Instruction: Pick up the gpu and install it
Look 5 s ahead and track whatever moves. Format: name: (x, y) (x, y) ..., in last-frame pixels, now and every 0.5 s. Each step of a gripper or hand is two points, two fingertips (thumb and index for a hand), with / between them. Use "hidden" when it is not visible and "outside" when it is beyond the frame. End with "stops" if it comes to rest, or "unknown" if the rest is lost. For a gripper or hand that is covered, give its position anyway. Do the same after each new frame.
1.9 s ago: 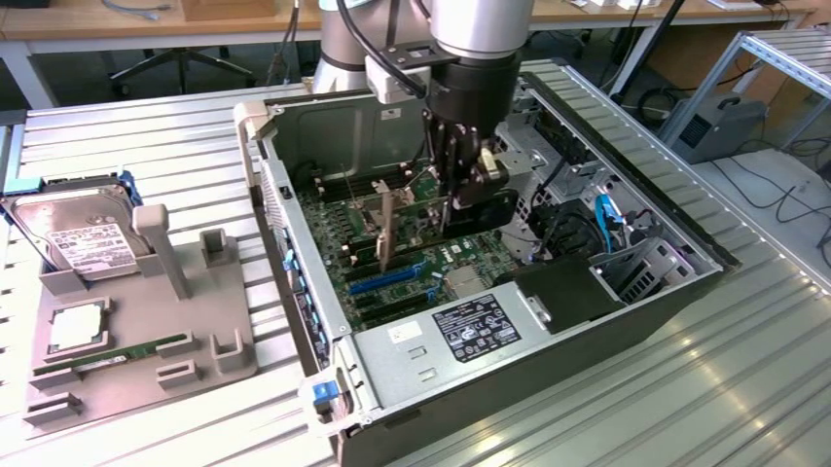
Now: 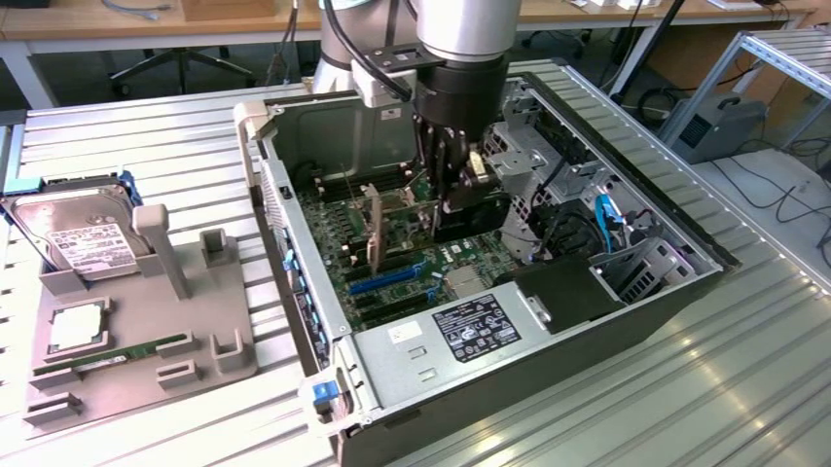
graphics card with metal bracket: (441, 227) (439, 228) (436, 229) (434, 230) (430, 227) (427, 224) (424, 220) stops
gripper: (439, 212)/(446, 222) (437, 213)/(443, 223) (434, 214)/(441, 225) (432, 215)/(439, 226) (431, 216)/(438, 226) (427, 210)/(433, 221) (423, 203)/(429, 215) (419, 197)/(425, 209) stops

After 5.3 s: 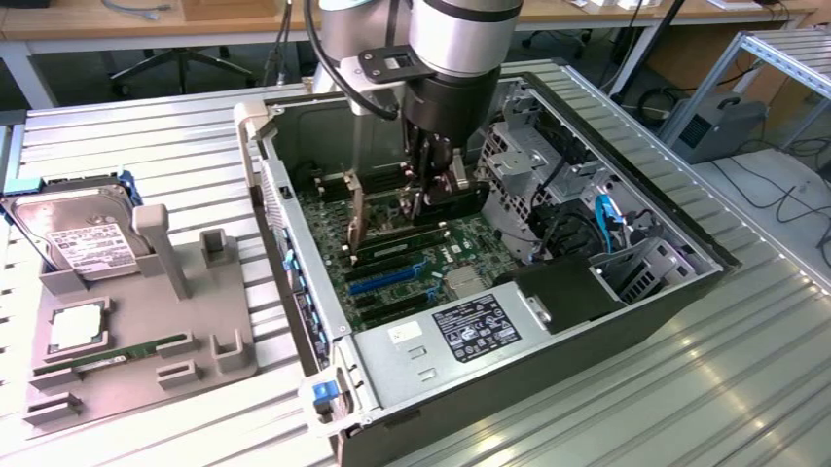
gripper: (419, 197)/(425, 209) (420, 199)/(425, 211) (420, 200)/(426, 212) (420, 201)/(425, 213) (419, 202)/(425, 214) (419, 203)/(425, 215) (418, 204)/(424, 216) (419, 205)/(424, 217) (419, 209)/(424, 221) stops

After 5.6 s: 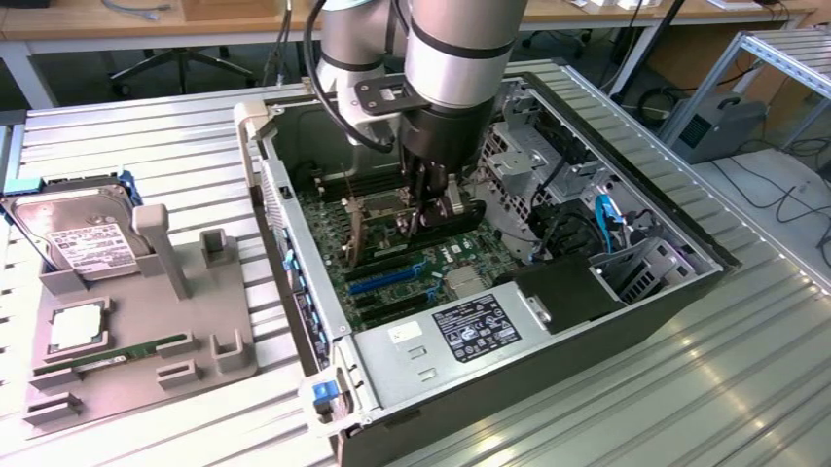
graphics card with metal bracket: (418, 231) (417, 234) (417, 235) (417, 235) (417, 236) (416, 238) (415, 240) (414, 242) (413, 244) stops
gripper: (416, 216)/(422, 229) (415, 220)/(420, 232) (415, 221)/(420, 233) (414, 221)/(420, 233) (414, 222)/(420, 234) (414, 224)/(420, 236) (416, 228)/(422, 240) (416, 229)/(421, 241) (414, 232)/(420, 244) stops

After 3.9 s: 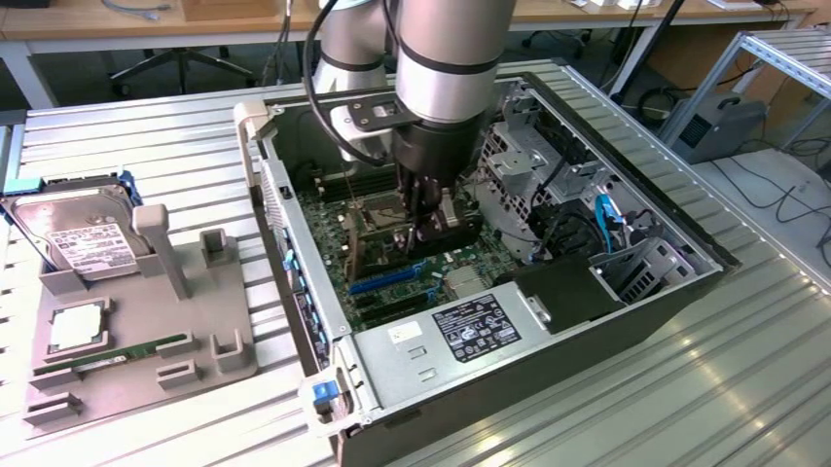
graphics card with metal bracket: (413, 244) (411, 245) (408, 246) (405, 248) (403, 249) (402, 250) (400, 252) (397, 254) (394, 254) stops
gripper: (414, 232)/(420, 243) (413, 233)/(419, 244) (410, 234)/(415, 246) (406, 236)/(411, 248) (403, 239)/(408, 250) (402, 240)/(407, 252) (400, 242)/(406, 253) (397, 244)/(403, 256) (394, 245)/(400, 257) stops

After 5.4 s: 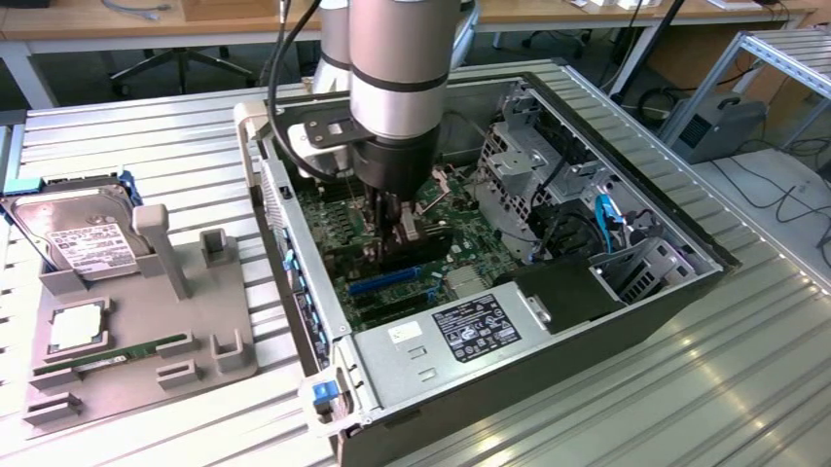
human hand: outside outside outside (827, 448)/(821, 413) (827, 450)/(820, 415) (827, 451)/(819, 416) (825, 449)/(818, 413) (816, 436)/(818, 399) (806, 422)/(817, 384) (797, 409)/(817, 369) (787, 396)/(817, 355)

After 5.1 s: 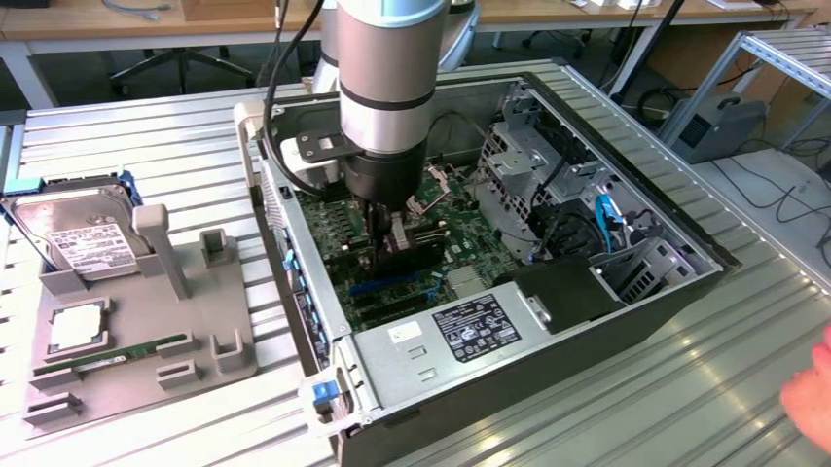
human hand: (786, 393)/(817, 352) (786, 391)/(816, 350) (786, 389)/(815, 349) (786, 387)/(814, 348) (786, 384)/(813, 347) (792, 385)/(818, 346) (802, 389)/(825, 349) (812, 389)/(829, 363) outside outside outside

